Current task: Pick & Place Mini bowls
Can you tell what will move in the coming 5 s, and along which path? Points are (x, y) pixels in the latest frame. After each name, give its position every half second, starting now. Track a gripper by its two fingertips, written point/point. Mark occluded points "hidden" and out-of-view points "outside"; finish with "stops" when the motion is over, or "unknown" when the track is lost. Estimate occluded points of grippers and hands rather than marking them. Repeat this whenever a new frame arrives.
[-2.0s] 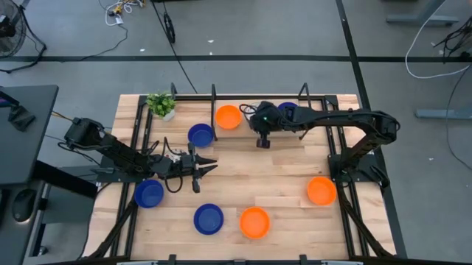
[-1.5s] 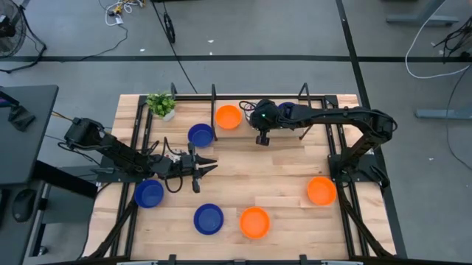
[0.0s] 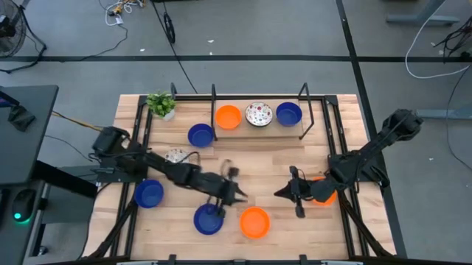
orange bowl: (254, 222) (254, 222) (255, 222) (254, 215) (247, 176) (236, 126) (228, 115) stops
robot's left gripper: (247, 199)/(246, 203) (246, 218)/(239, 223) (246, 219)/(238, 223) (243, 221)/(242, 222) (246, 194)/(246, 194) (241, 131)/(241, 131) (236, 120)/(236, 120) (234, 121)/(234, 121) (234, 121)/(235, 122) (235, 119)/(237, 125) (238, 164)/(237, 170)

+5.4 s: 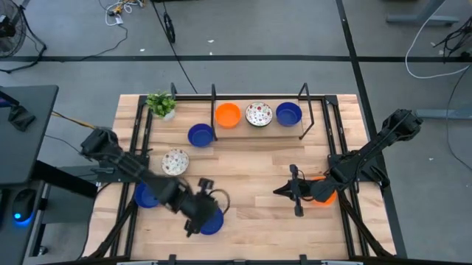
blue bowl: (209, 219) (209, 219) (209, 219) (220, 212) (231, 205) (243, 199) (246, 195) (249, 191) (259, 174) (276, 127) (286, 111)
robot's left gripper: (213, 206)/(212, 209) (196, 215)/(196, 218) (203, 228)/(201, 240) (203, 229)/(202, 235) (214, 227)/(214, 227) (235, 213)/(235, 213) (237, 209)/(237, 209) (242, 206)/(241, 208) (239, 197)/(235, 207) stops
robot's right gripper: (273, 193)/(273, 193) (267, 190)/(267, 190) (263, 187)/(263, 187) (263, 188)/(263, 188) (263, 194)/(263, 193) (261, 211)/(257, 202) (253, 214)/(249, 208) (253, 211)/(253, 210) (259, 191)/(259, 191) (271, 135)/(271, 135) (280, 117)/(280, 117)

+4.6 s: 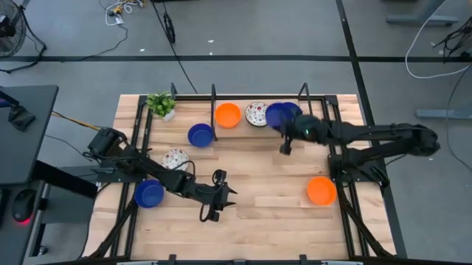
blue bowl: (279, 116) (288, 110) stops
orange bowl: (322, 191) (322, 191) (322, 191) (322, 191) (322, 191) (322, 191) (321, 191) (321, 191) (320, 191) (301, 193) (265, 199)
robot's left gripper: (237, 195)/(235, 204) (237, 195)/(235, 204) (237, 195)/(235, 204) (237, 195)/(235, 204) (237, 195)/(235, 204) (237, 195)/(235, 204) (237, 195)/(235, 204) (237, 195)/(235, 204) (237, 195)/(235, 204) (237, 195)/(235, 204) (244, 203)/(239, 213)
robot's right gripper: (273, 128)/(273, 128) (282, 117)/(282, 117) (281, 118)/(281, 118) (280, 120)/(281, 119) (275, 120)/(278, 115) (276, 180)/(276, 177) (313, 201)/(313, 201) (314, 206)/(313, 197) (315, 206)/(315, 198) (307, 206)/(307, 205) (275, 210)/(275, 210)

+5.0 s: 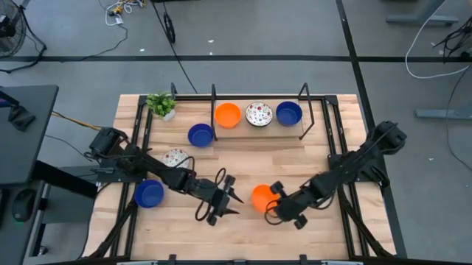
orange bowl: (265, 199) (257, 192) (254, 191) (251, 188) (245, 165) (242, 122) (236, 117) (231, 111) (230, 110) stops
robot's left gripper: (244, 203)/(239, 213) (252, 195)/(247, 206) (250, 198)/(249, 200) (246, 201)/(246, 201) (244, 181)/(244, 181) (245, 127)/(245, 128) (238, 119)/(238, 119) (238, 120)/(238, 120) (235, 118)/(235, 119) stops
robot's right gripper: (275, 210)/(275, 210) (266, 203)/(266, 203) (265, 202)/(265, 202) (260, 204)/(259, 203) (262, 215)/(260, 210) (270, 217)/(269, 214) stops

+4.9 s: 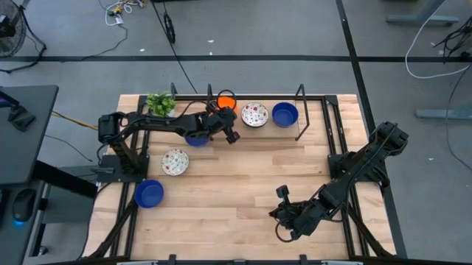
robot's left gripper: (234, 118)/(234, 118) (234, 119)/(234, 119) (234, 120)/(234, 121) (234, 120)/(236, 123) (236, 122)/(237, 122) (237, 122)/(238, 122) (231, 167)/(231, 167) (181, 184)/(182, 185) (173, 169)/(176, 178) (177, 169)/(180, 179) (185, 171)/(187, 176)
robot's right gripper: (270, 215)/(269, 213) (270, 215)/(269, 213) (270, 215)/(269, 213) (270, 215)/(269, 213) (270, 215)/(269, 213) (270, 215)/(269, 213) (268, 210)/(267, 209) (262, 209)/(262, 208) stops

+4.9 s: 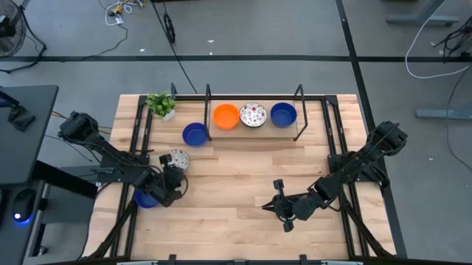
white patterned bowl: (176, 162) (185, 164) (224, 174) (260, 173) (262, 137) (257, 111) (255, 112) stops
robot's left gripper: (184, 170)/(186, 176) (190, 176)/(190, 176) (219, 194)/(218, 194) (256, 188)/(256, 188) (265, 138)/(265, 139) (258, 120)/(258, 121) (255, 122)/(255, 123) (256, 125)/(256, 126) (256, 122)/(256, 125) (257, 115)/(257, 124) (232, 139)/(232, 143)
robot's right gripper: (262, 208)/(262, 207) (262, 208)/(262, 207) (264, 209)/(264, 208) (281, 210)/(281, 209) (287, 212)/(287, 211) (287, 212)/(287, 211) (287, 212)/(287, 211) (287, 212)/(287, 210) (287, 211)/(287, 210) (287, 211)/(287, 210) (285, 208)/(285, 207)

